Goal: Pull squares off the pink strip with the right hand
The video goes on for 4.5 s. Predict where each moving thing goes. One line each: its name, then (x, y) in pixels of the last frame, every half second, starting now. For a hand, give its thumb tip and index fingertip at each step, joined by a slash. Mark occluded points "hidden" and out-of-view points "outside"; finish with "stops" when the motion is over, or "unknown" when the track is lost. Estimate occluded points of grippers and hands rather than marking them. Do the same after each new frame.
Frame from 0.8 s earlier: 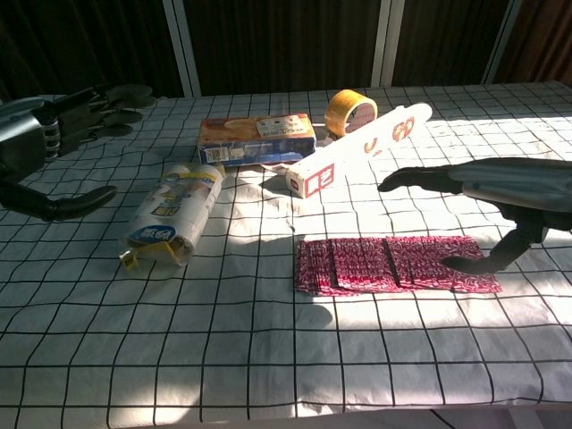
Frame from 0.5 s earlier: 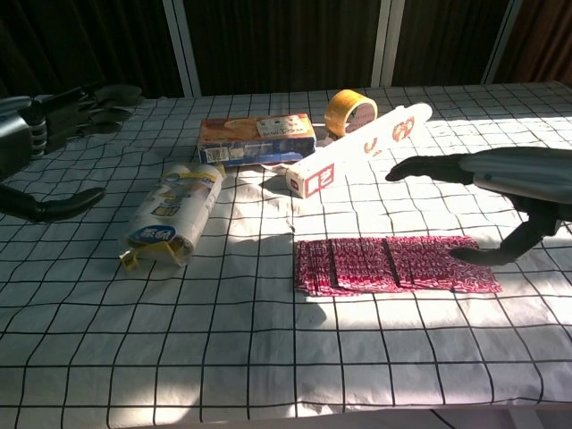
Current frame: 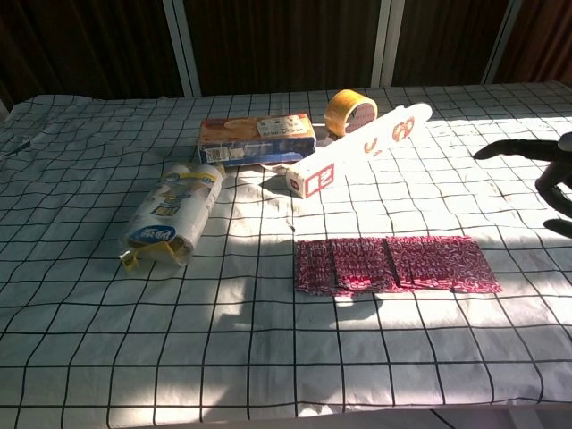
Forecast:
pink patterned card: (463, 265) (463, 265) (463, 265) (498, 270) (570, 291) stops
pink patterned card: (461, 262) (461, 262) (461, 262) (461, 262) (461, 262) (461, 262) (461, 262) (495, 241) (523, 224) (523, 224)
right robot hand: (544, 223)/(475, 156) (531, 249)/(470, 223) (520, 267)/(462, 257) (549, 277)/(489, 266) outside (570, 266)/(512, 247) (509, 272)/(457, 265) (542, 247)/(494, 241) (569, 222)/(527, 206) (570, 201)/(539, 146)

